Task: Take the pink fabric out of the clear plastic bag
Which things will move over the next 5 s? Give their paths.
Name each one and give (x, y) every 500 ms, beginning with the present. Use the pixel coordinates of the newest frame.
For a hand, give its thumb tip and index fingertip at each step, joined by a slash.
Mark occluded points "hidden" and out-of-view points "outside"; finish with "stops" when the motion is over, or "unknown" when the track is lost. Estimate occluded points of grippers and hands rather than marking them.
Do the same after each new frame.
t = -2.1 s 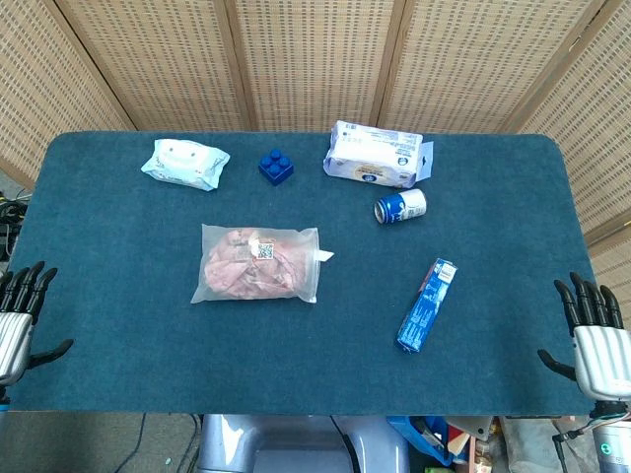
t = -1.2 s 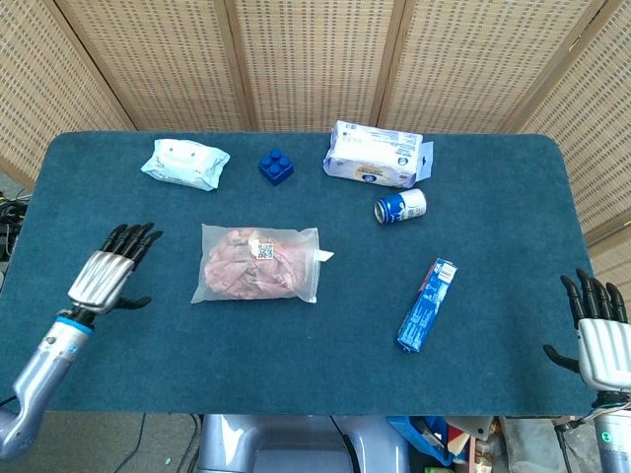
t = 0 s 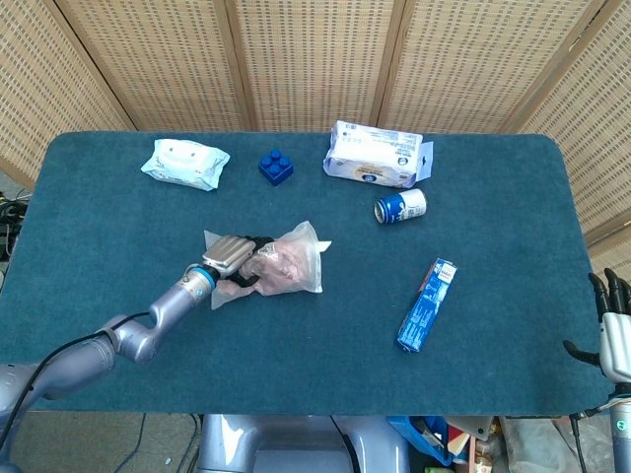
clear plastic bag: (266, 264) (267, 249) (290, 252) (319, 257) (339, 253) (351, 251) (361, 251) (371, 250) (373, 249) stops
pink fabric: (265, 266) (269, 250) (289, 255) (318, 261) (338, 257) (350, 255) (360, 255) (369, 253) (371, 251) stops
left robot hand: (257, 279)/(272, 243) (260, 258)/(265, 231) (268, 270)/(280, 237) (297, 273)/(314, 242) (319, 267)/(334, 237) (331, 266)/(346, 235) (342, 265)/(356, 234) (352, 264)/(366, 233) (354, 261)/(368, 229) (357, 260)/(371, 229) (358, 260)/(374, 229)
right robot hand: (564, 342)/(591, 274) (557, 340)/(585, 271) (541, 303)/(555, 241) (489, 263)/(492, 217) (459, 268)/(458, 225) (432, 271)/(430, 228) (421, 269)/(419, 221) (421, 276)/(409, 211) (421, 278)/(406, 211) (422, 274)/(406, 217) (422, 271)/(406, 220)

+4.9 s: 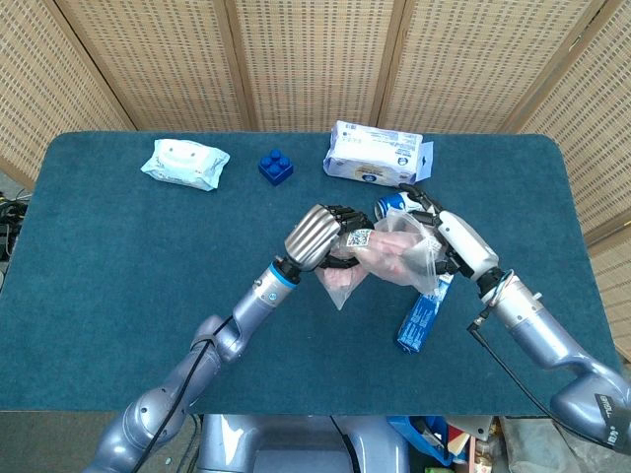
clear plastic bag: (378, 252) (375, 248) (375, 247) (382, 264) (388, 287) (387, 294) (382, 292) (381, 291) (378, 292) (378, 290) (353, 271)
pink fabric: (376, 252) (376, 247) (377, 248) (381, 264) (384, 284) (383, 290) (378, 288) (377, 287) (376, 287) (376, 286) (364, 265)
left robot hand: (359, 260)/(373, 229) (355, 261)/(378, 231) (343, 254)/(363, 201) (324, 258)/(342, 196) (300, 271)/(327, 217) (292, 286)/(323, 241) (304, 294)/(329, 261) (314, 293)/(333, 270) (318, 294)/(334, 272) (318, 288)/(329, 270) (285, 270)/(291, 258)
right robot hand: (422, 270)/(406, 220) (422, 273)/(407, 221) (421, 274)/(410, 229) (421, 277)/(407, 238) (422, 278)/(399, 243) (418, 280)/(392, 246) (413, 282)/(387, 247) (412, 282)/(385, 248) (410, 283)/(384, 248) (410, 282)/(385, 248) (411, 271)/(394, 252)

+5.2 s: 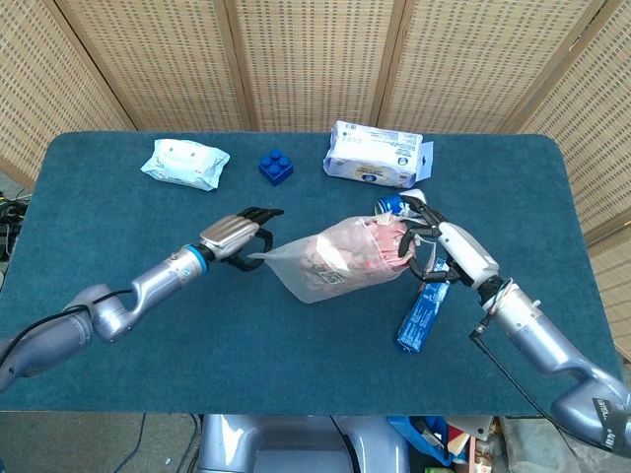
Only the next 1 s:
clear plastic bag: (337, 259) (260, 261) (180, 241)
pink fabric: (357, 251) (385, 243) (411, 258)
left robot hand: (262, 260)/(266, 250) (190, 242)/(193, 233) (107, 231)/(107, 220)
right robot hand: (411, 264)/(400, 254) (448, 251)/(440, 242) (479, 250)/(471, 241)

